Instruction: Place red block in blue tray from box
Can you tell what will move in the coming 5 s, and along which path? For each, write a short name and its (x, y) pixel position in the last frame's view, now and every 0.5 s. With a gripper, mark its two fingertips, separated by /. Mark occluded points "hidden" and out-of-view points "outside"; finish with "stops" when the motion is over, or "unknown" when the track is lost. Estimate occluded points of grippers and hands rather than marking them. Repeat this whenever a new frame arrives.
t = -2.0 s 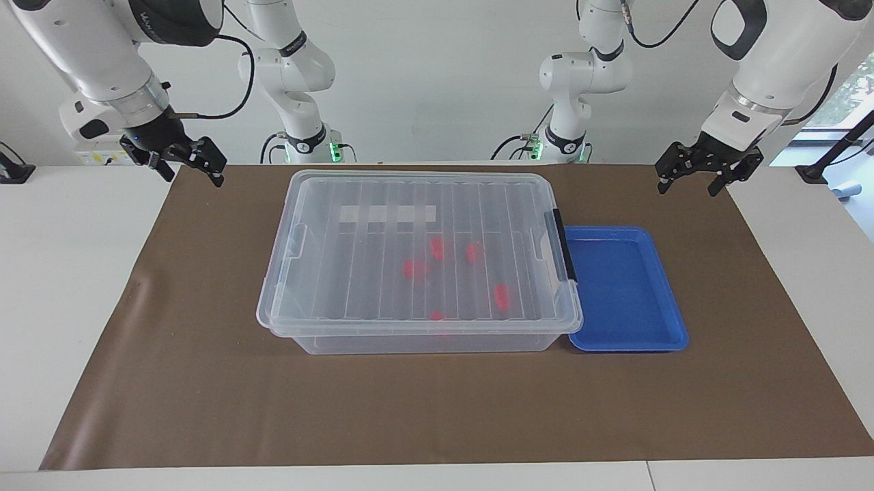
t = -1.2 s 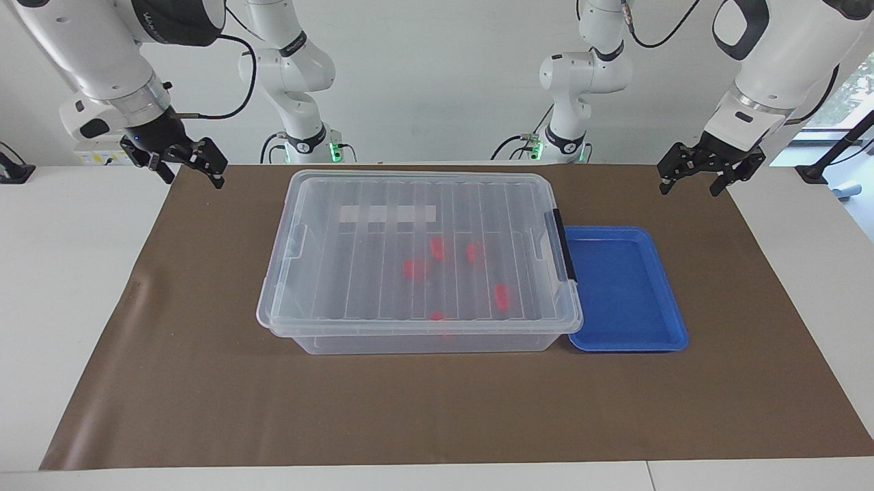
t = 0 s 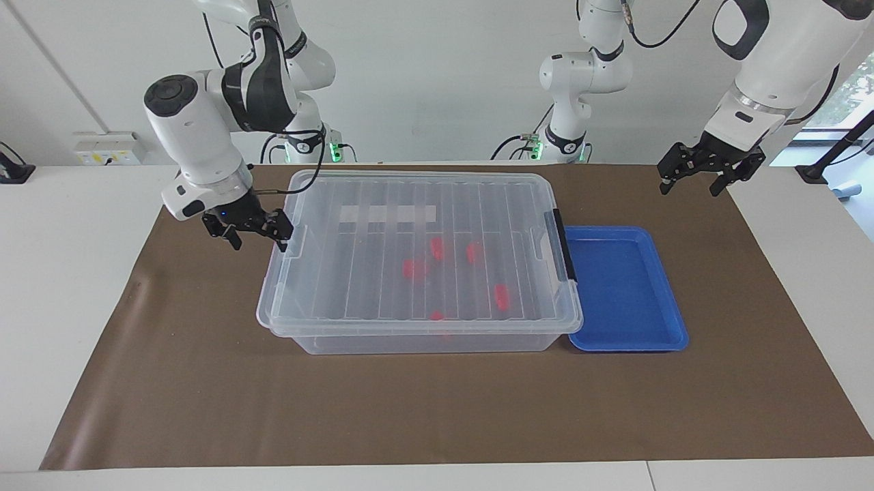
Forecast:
clear plastic lid: (419, 247) (419, 247) (406, 242) (387, 244) (359, 243) (342, 242) (334, 241) (325, 241) (315, 240) stops
robot's left gripper: (668, 189)/(715, 190) (668, 189)/(715, 190) (668, 189)/(715, 190) (668, 189)/(715, 190) (668, 189)/(715, 190) (666, 190)/(713, 191) (617, 192)/(665, 194) (540, 210)/(585, 211) (502, 249)/(544, 247) (488, 277)/(527, 274) (477, 292)/(514, 289)
robot's right gripper: (240, 246)/(282, 248) (247, 251)/(288, 253) (232, 250)/(274, 250) (212, 250)/(254, 249) (183, 249)/(226, 246) (168, 248)/(212, 243) (159, 248)/(205, 241) (151, 247)/(197, 239) (142, 245)/(188, 238) (137, 245)/(183, 237) (137, 234)/(186, 225)

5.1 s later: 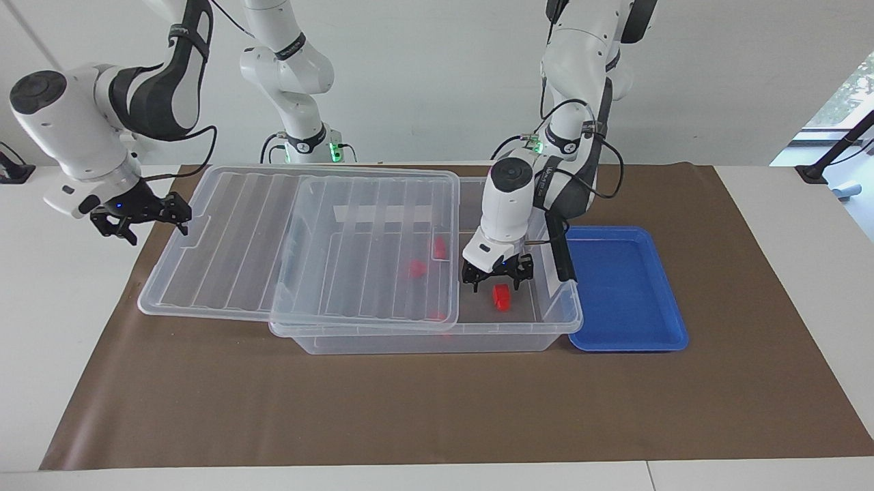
clear plastic lid: (311, 240) (311, 240) (311, 240) (311, 240) (311, 240) (311, 240) (311, 240) (311, 240) (315, 240) (336, 240) (358, 240)
red block: (501, 296) (501, 296) (506, 285) (525, 256) (566, 242) (603, 257) (623, 276) (623, 299) stops
robot's left gripper: (478, 292)/(515, 289) (485, 294)/(511, 292) (495, 292)/(509, 291) (512, 252)/(526, 250) (558, 242)/(572, 240) (607, 258)/(622, 257) (613, 280)/(626, 279) (613, 297)/(626, 296) (607, 289)/(643, 286) (628, 250)/(667, 247) (673, 223)/(716, 221)
robot's right gripper: (142, 229)/(192, 220) (141, 187)/(194, 182) (149, 167)/(202, 167) (156, 155)/(207, 158) (158, 159)/(208, 162) (149, 196)/(168, 196) (150, 229)/(151, 229) (160, 240)/(161, 240) (171, 242)/(171, 242) (190, 246)/(190, 246) (211, 249)/(212, 249)

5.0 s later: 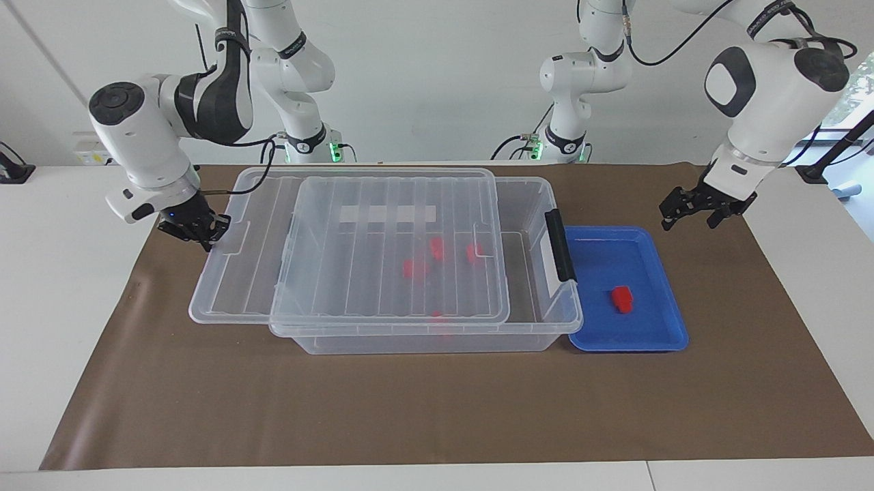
clear plastic lid: (356, 240) (375, 240) (389, 240) (401, 240) (411, 241) (415, 245) stops
robot's left gripper: (669, 226)/(712, 223) (678, 201)/(723, 199) stops
robot's right gripper: (209, 249)/(210, 249) (227, 249)/(228, 249) (244, 249)/(245, 249) (258, 249)/(259, 249) (264, 249)/(264, 249) (266, 249)/(267, 249) (267, 249)/(267, 249) (271, 248)/(271, 248) (265, 237)/(265, 237) (221, 210)/(245, 213) (176, 187)/(222, 194)

